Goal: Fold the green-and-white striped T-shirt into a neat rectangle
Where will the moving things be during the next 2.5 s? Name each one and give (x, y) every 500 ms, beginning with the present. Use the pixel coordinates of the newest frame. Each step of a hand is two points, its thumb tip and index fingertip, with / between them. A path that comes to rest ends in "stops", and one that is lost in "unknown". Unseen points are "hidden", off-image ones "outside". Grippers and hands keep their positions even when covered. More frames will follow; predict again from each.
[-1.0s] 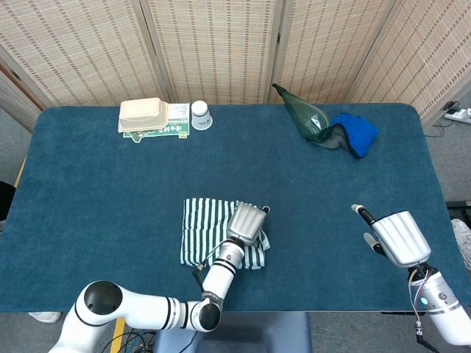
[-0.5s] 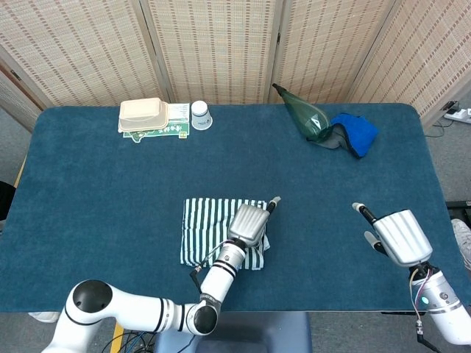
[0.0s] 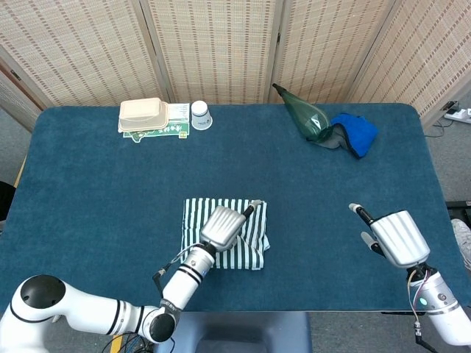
left robot hand: (241, 233)/(259, 201) (237, 252)/(253, 222) (234, 259)/(252, 229) (187, 245)/(202, 205) (119, 241)/(120, 196) (80, 261)/(72, 214)
right robot hand: (363, 234)/(350, 206) (361, 234)/(349, 206) (364, 233)/(352, 205) (378, 233)/(368, 204) (388, 238)/(379, 200) (398, 247)/(392, 207)

